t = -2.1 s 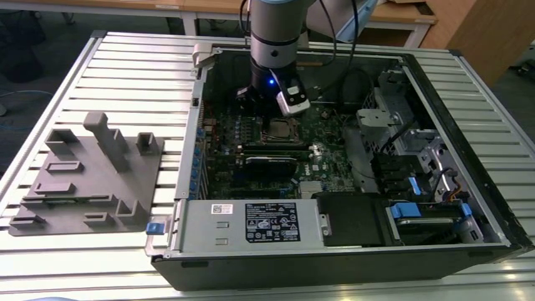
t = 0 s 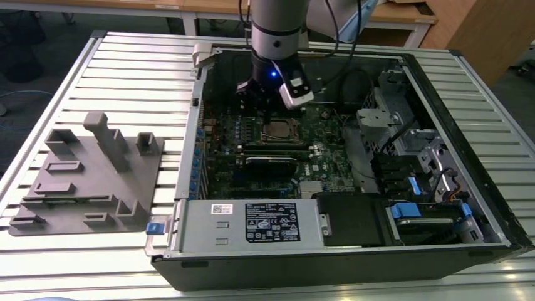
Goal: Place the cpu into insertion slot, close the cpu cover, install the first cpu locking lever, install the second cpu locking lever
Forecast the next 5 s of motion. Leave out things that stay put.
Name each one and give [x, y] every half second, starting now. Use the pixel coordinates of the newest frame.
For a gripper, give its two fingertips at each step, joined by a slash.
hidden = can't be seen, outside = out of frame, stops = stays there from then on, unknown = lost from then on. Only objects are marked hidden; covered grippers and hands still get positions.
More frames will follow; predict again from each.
gripper: [267, 124]/[267, 124] [270, 124]/[270, 124] [275, 125]/[275, 125] [279, 125]/[279, 125] [282, 125]/[281, 125] stops

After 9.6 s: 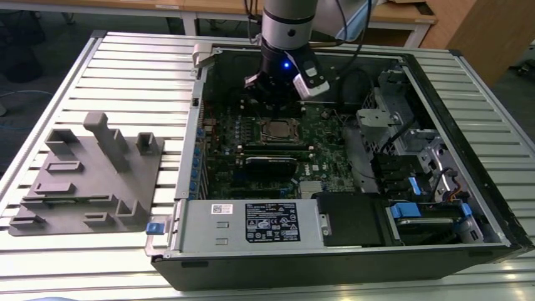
gripper: [275, 119]/[274, 119] [273, 118]/[273, 118] [274, 115]/[273, 115] [274, 115]/[273, 115] [270, 115]/[270, 115] [265, 115]/[265, 115] [260, 115]/[260, 115] [258, 115]/[258, 115] stops

